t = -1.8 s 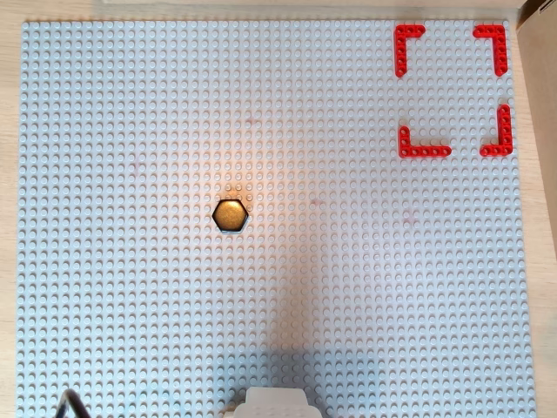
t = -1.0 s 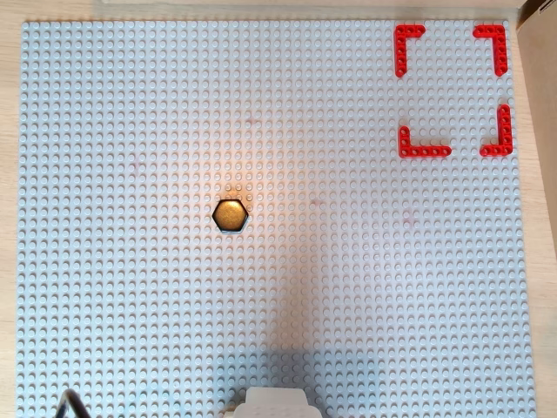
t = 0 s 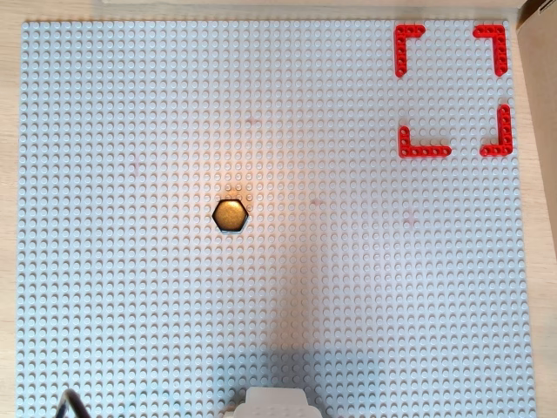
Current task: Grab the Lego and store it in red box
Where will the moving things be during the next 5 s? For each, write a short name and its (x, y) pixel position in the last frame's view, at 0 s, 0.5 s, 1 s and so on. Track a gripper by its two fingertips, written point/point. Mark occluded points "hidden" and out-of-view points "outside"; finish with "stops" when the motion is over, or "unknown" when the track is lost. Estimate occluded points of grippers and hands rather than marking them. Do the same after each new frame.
white robot gripper: outside outside outside outside outside (176, 246)/(238, 233) (170, 237)/(243, 215) (171, 229)/(249, 203) (185, 226)/(255, 204) (198, 222)/(261, 206) (203, 221)/(260, 207)

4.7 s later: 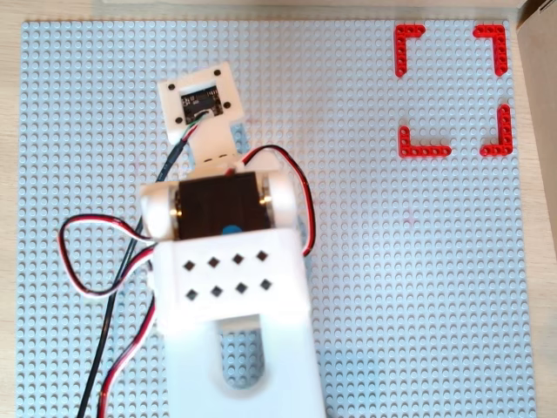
white robot gripper: (204, 220)/(264, 206) (203, 221)/(258, 208) (203, 221)/(252, 210) (204, 221)/(247, 210) (207, 219)/(246, 210) (222, 210)/(258, 203) (286, 173)/(328, 171) (351, 136)/(397, 140) (409, 103)/(459, 113) (445, 89)/(488, 104) (444, 90)/(481, 105)

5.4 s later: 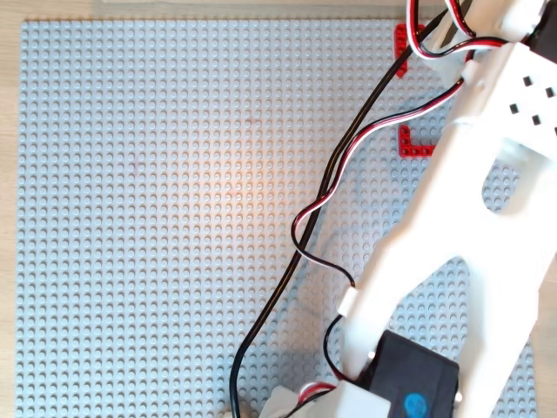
white robot gripper: (443, 91)/(476, 106) (437, 93)/(470, 108) (431, 95)/(464, 109) (426, 90)/(471, 110) (407, 91)/(470, 117) (378, 100)/(458, 130) (349, 109)/(446, 142) (321, 198)/(401, 222) (293, 307)/(347, 319) (276, 372)/(315, 377) outside

